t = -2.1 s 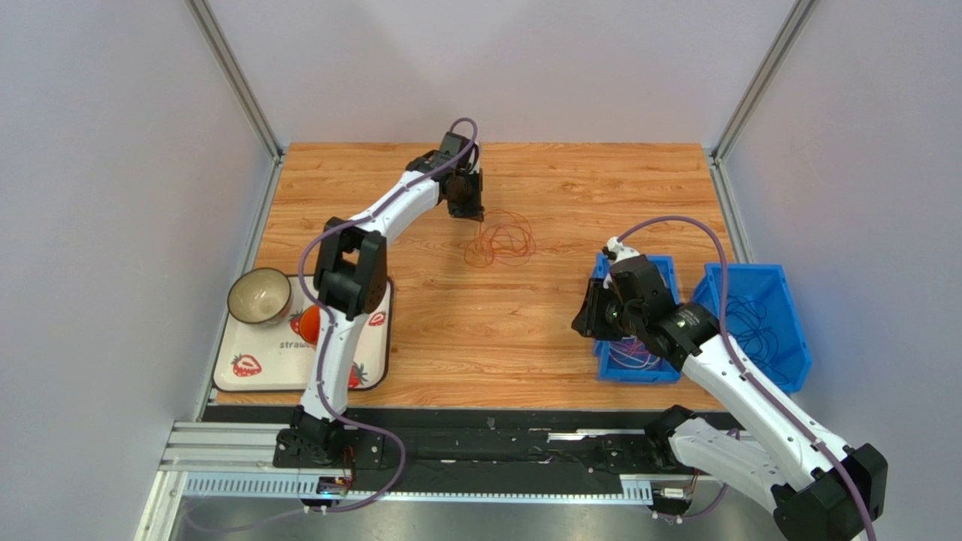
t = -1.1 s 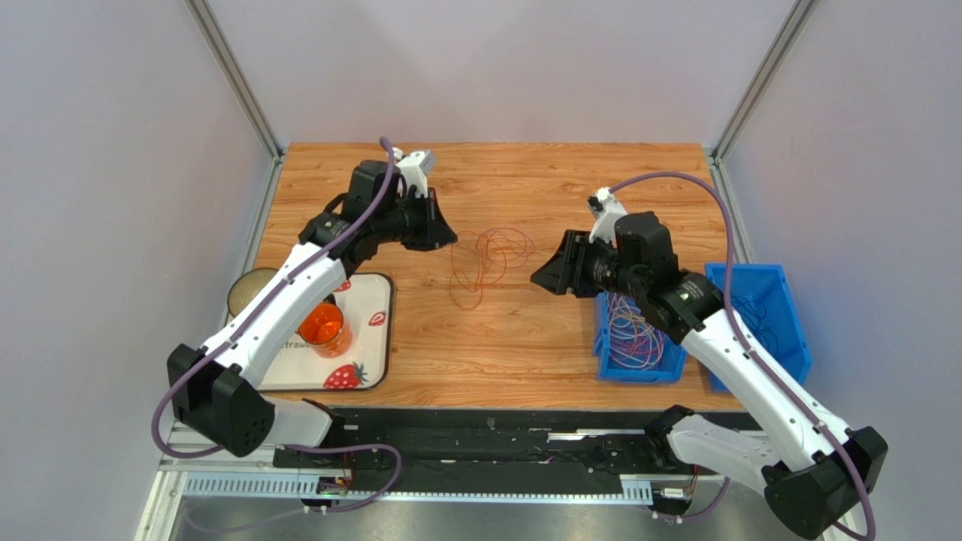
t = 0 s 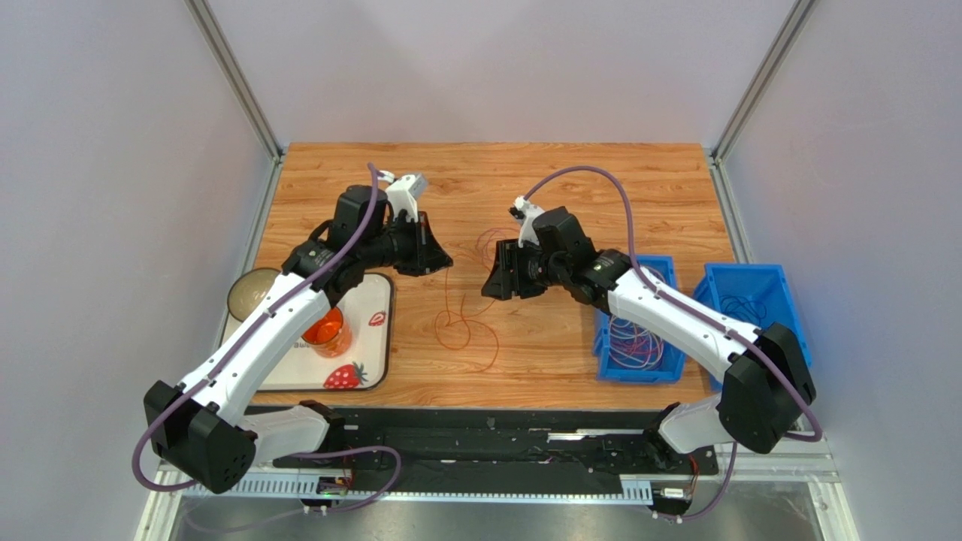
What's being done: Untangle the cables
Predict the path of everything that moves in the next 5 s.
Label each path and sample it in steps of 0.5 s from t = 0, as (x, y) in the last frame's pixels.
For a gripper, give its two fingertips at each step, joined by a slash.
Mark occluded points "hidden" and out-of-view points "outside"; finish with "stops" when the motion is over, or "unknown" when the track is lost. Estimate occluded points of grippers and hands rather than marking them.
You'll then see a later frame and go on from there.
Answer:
orange cable: (471, 317) (480, 304) (511, 253) (572, 191) (666, 175) (741, 236) (769, 285) hidden hidden hidden hidden
robot's left gripper: (451, 262)/(451, 262) (447, 263)/(455, 264) (388, 284)/(426, 288) (363, 309)/(402, 313) (367, 310)/(405, 314) (367, 310)/(406, 315) (371, 312)/(409, 317) stops
robot's right gripper: (482, 292)/(500, 289) (492, 284)/(492, 284) (532, 206)/(532, 206) (605, 143)/(605, 143) (718, 146)/(718, 146) (816, 186)/(816, 186) (863, 215)/(863, 215) (836, 240)/(836, 240) (770, 254)/(770, 254) (766, 300)/(766, 300) (746, 290)/(771, 333)

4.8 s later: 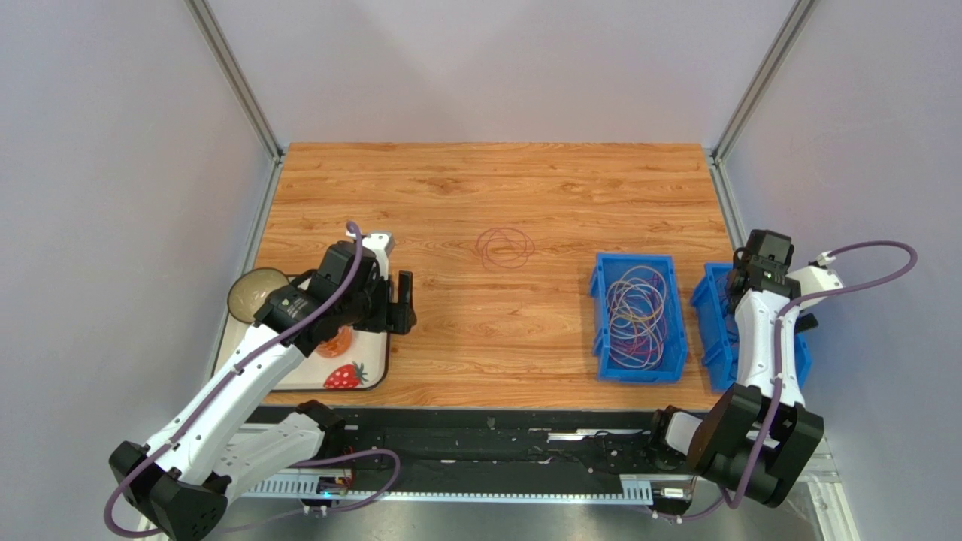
robot's left gripper: (375, 315)/(414, 320) (379, 314)/(416, 317) (411, 288)/(446, 288) (444, 245)/(476, 245) (466, 249)/(493, 249) (480, 255)/(487, 255) (483, 257)/(483, 257) (467, 251)/(467, 251) (472, 252)/(497, 254) (470, 262)/(490, 265) (479, 270)/(479, 270)
robot's right gripper: (749, 306)/(767, 339) (745, 227)/(776, 272) (630, 222)/(670, 244) (600, 226)/(642, 240) (594, 227)/(634, 240) (591, 226)/(632, 239) (584, 228)/(623, 239) (558, 232)/(590, 240) (548, 241)/(582, 250) stops

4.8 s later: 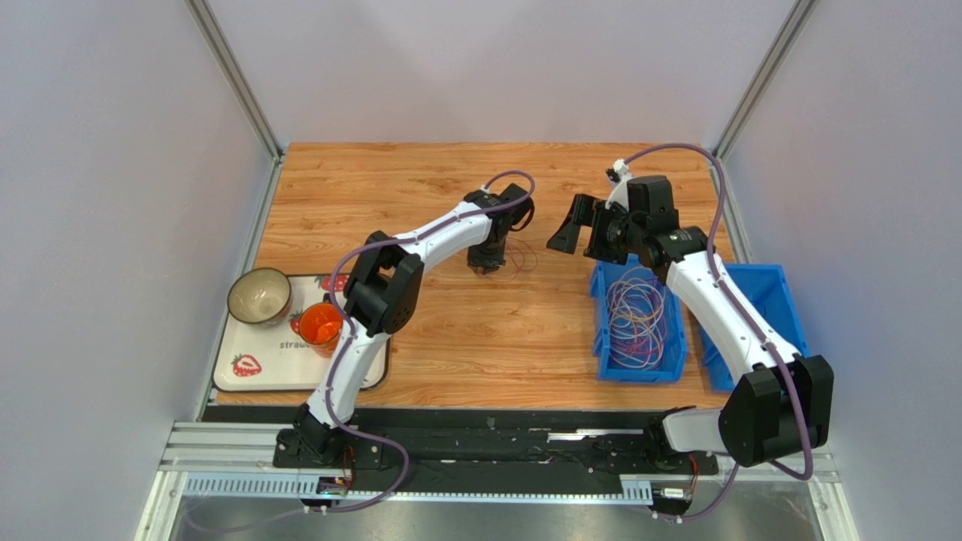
robot's left gripper: (477, 270)/(484, 271) (477, 271)/(477, 271) (463, 231)/(482, 232) (463, 264)/(482, 267) (466, 269)/(481, 271) (474, 270)/(474, 270) (478, 258)/(478, 258) (488, 233)/(488, 233) (389, 276)/(420, 282) (346, 304)/(381, 309) (347, 303)/(382, 309)
robot's right gripper: (549, 244)/(584, 252) (549, 243)/(584, 251) (548, 240)/(582, 249) (550, 239)/(584, 248) (548, 241)/(582, 250) (547, 243)/(581, 252) (547, 242)/(580, 251) (534, 247)/(569, 256) (515, 253)/(555, 248) (509, 258)/(545, 248) (510, 260)/(531, 252)

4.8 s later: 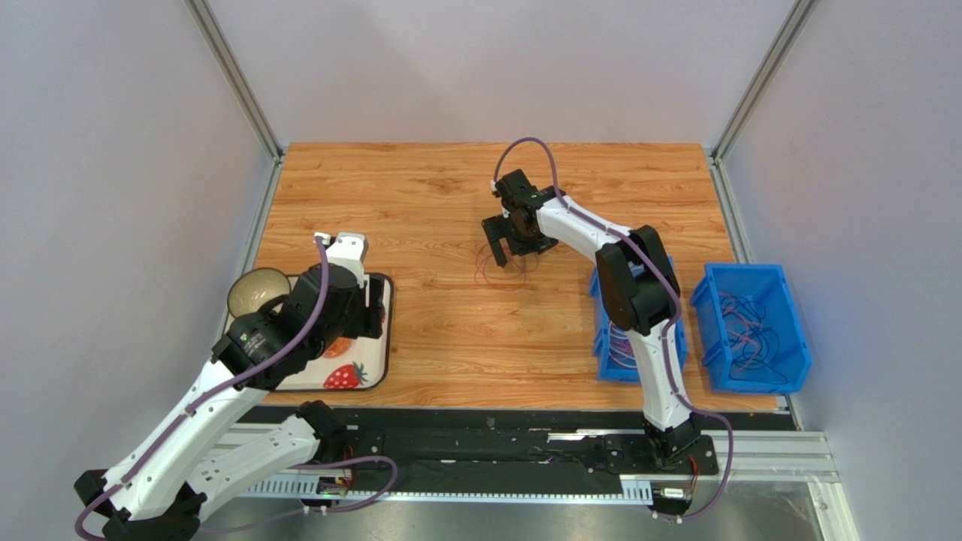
thin red cable: (504, 263) (497, 263) (493, 264) (512, 202) (634, 167) (728, 208) (760, 273) (744, 308) stops
robot's right gripper: (505, 264)/(540, 251) (514, 257)/(514, 257) (507, 246)/(507, 246) (536, 188)/(536, 188) (649, 138)/(649, 138) (798, 156)/(798, 156) (827, 213)/(827, 213) (788, 273)/(788, 273) (745, 263)/(784, 301) (695, 227)/(732, 258) (634, 216)/(659, 233)

